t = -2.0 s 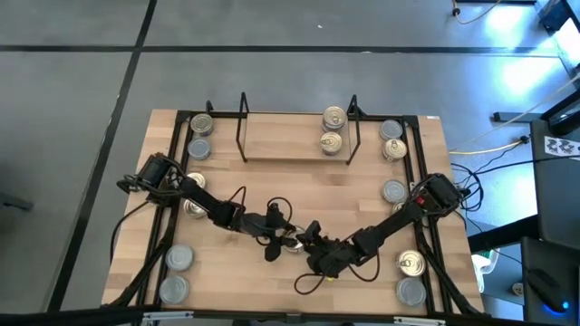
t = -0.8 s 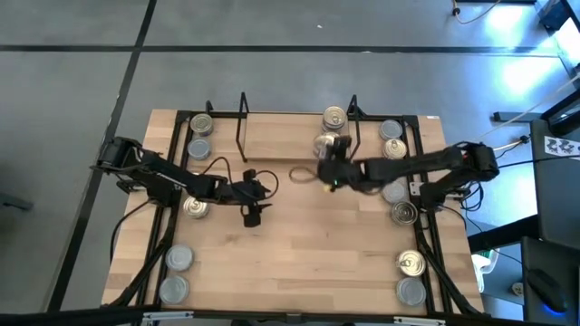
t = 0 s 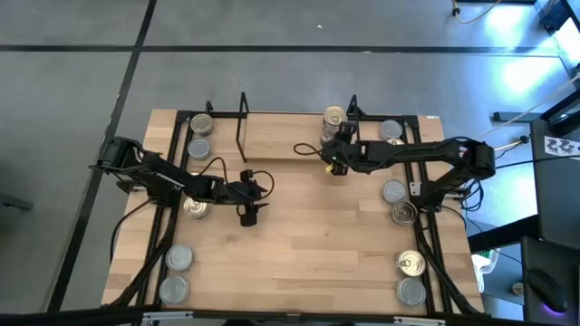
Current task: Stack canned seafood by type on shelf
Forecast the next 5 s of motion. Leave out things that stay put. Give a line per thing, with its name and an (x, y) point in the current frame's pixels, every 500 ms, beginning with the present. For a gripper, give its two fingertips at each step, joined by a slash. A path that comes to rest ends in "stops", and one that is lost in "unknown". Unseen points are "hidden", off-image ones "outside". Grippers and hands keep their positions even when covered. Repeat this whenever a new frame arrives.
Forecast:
pull-tab can with pink label: (196, 207) (196, 207) (196, 207) (196, 207) (199, 208) (203, 208) (219, 209) (254, 212) (283, 214) (285, 212) (290, 206)
robot's left gripper: (268, 192)/(269, 204) (268, 192)/(269, 204) (268, 192)/(269, 204) (261, 194)/(261, 207) (198, 192)/(204, 202) (195, 202)/(198, 211) (234, 209)/(234, 217) (279, 212)/(278, 220) (286, 211)/(284, 220) (286, 207)/(285, 216) (289, 202)/(289, 209)
robot's right gripper: (333, 146)/(335, 135) (331, 151)/(333, 134) (332, 145)/(335, 130) (307, 202)/(306, 185) (308, 213)/(309, 197) (308, 216)/(308, 200) (309, 216)/(309, 200) (309, 215)/(309, 199) (308, 216)/(308, 200) (300, 223)/(299, 207) (295, 222)/(291, 208)

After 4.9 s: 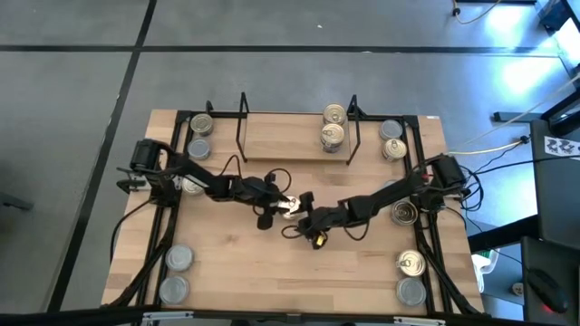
pull-tab can with pink label: (290, 207) (292, 203) (292, 201) (293, 199) (295, 200) (295, 169) (294, 144) (297, 131) hidden hidden hidden
robot's left gripper: (289, 202)/(288, 210) (291, 198)/(291, 205) (291, 195)/(291, 202) (291, 196)/(291, 202) (285, 192)/(285, 199) (267, 196)/(268, 203) (260, 199)/(262, 206) stops
robot's right gripper: (294, 228)/(290, 213) (298, 218)/(294, 204) (298, 210)/(294, 199) (297, 206)/(294, 198) (300, 216)/(298, 207) (297, 186)/(298, 176) (293, 150)/(296, 140) (297, 140)/(301, 130) (304, 128)/(308, 119) stops

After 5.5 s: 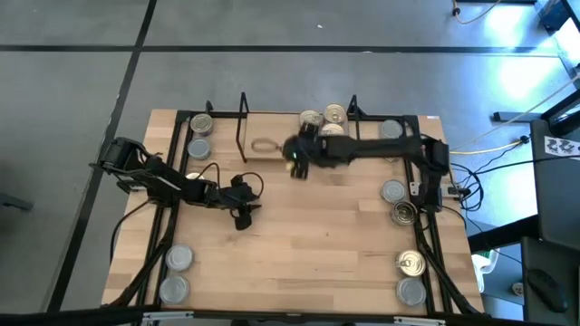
pull-tab can with pink label: (194, 184) (194, 184) (194, 184) (205, 188) (216, 193) (238, 200) (268, 208) (281, 210) (282, 209) (284, 208) (286, 206)
robot's left gripper: (261, 199)/(262, 206) (262, 201)/(263, 208) (222, 177)/(226, 184) (192, 169)/(197, 175) (208, 179)/(212, 186) (257, 195)/(258, 203) (289, 208)/(289, 216) (281, 206)/(280, 214) (279, 206)/(278, 214) (280, 202)/(279, 210) (281, 199)/(281, 206)
robot's right gripper: (292, 157)/(296, 142) (300, 217)/(298, 201) (310, 218)/(310, 202) (308, 220)/(309, 204) (307, 220)/(307, 204) (308, 220)/(308, 204) (305, 220)/(305, 204) (294, 228)/(292, 212) (289, 234)/(286, 217) (284, 228)/(280, 213) (292, 219)/(287, 206)

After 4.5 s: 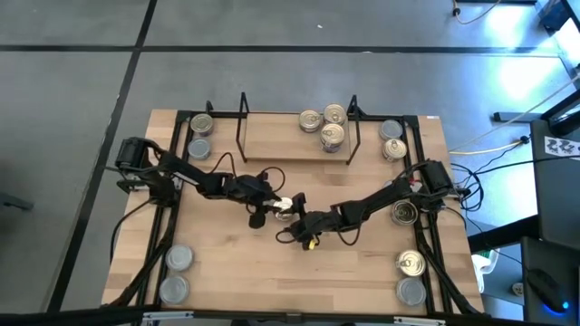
pull-tab can with pink label: (284, 208) (286, 206) (286, 204) (287, 202) (290, 193) (296, 153) (304, 119) hidden hidden (310, 115) (310, 115)
robot's left gripper: (280, 202)/(279, 210) (281, 199)/(281, 206) (281, 199)/(281, 206) (281, 198)/(281, 205) (270, 184)/(270, 192) (261, 183)/(262, 191) (258, 184)/(260, 192) (258, 185)/(260, 192) (258, 185)/(260, 192) (259, 184)/(260, 192) (270, 185)/(271, 192)
robot's right gripper: (284, 228)/(280, 213) (292, 219)/(287, 206) (292, 213)/(287, 203) (291, 212)/(287, 205) (294, 205)/(291, 197) (295, 154)/(296, 145) (305, 121)/(308, 111) (307, 118)/(310, 108) (308, 117)/(311, 107) (303, 131)/(309, 109) (303, 184)/(302, 165)

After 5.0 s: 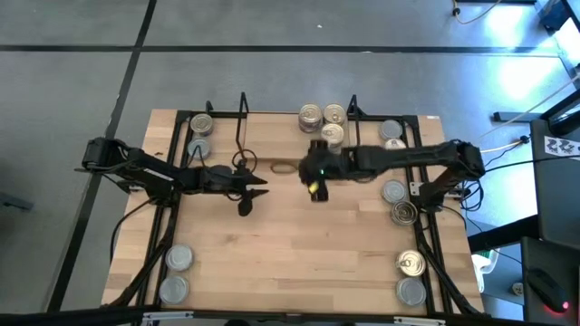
robot's left gripper: (269, 184)/(270, 191) (294, 196)/(294, 205) (317, 212)/(317, 221) (321, 217)/(320, 226) (321, 217)/(321, 226) (322, 217)/(321, 226) (323, 212)/(322, 222) (323, 212)/(321, 221) (322, 212)/(321, 221) (323, 213)/(322, 222) (306, 209)/(306, 218)
robot's right gripper: (303, 181)/(302, 162) (308, 213)/(307, 199) (318, 232)/(318, 218) (307, 243)/(305, 229) (303, 233)/(303, 230) (304, 223)/(303, 221) (305, 220)/(304, 217) (305, 221)/(305, 219) (306, 224)/(305, 222) (306, 230)/(306, 226) (335, 220)/(336, 202)

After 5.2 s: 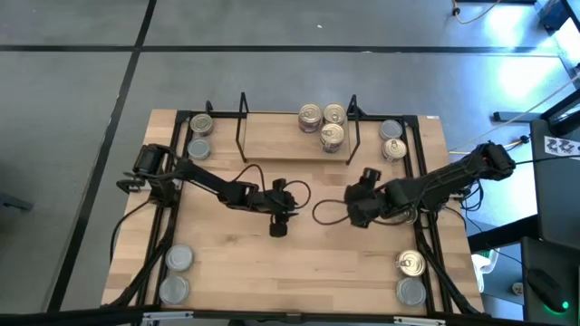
robot's left gripper: (298, 205)/(298, 213) (296, 204)/(296, 212) (296, 204)/(297, 212) (296, 204)/(297, 212) (296, 204)/(297, 212) (296, 204)/(297, 212) (296, 204)/(297, 212) (301, 198)/(302, 212) (310, 190)/(311, 206) (315, 193)/(315, 208) (319, 194)/(319, 208)
robot's right gripper: (351, 201)/(355, 186) (379, 186)/(385, 177) (391, 187)/(395, 183) (389, 191)/(393, 187) (361, 197)/(364, 193) (334, 200)/(336, 196) (313, 205)/(314, 200) (321, 209)/(321, 199) (319, 212)/(319, 194) (328, 220)/(327, 202) (328, 223)/(327, 206)

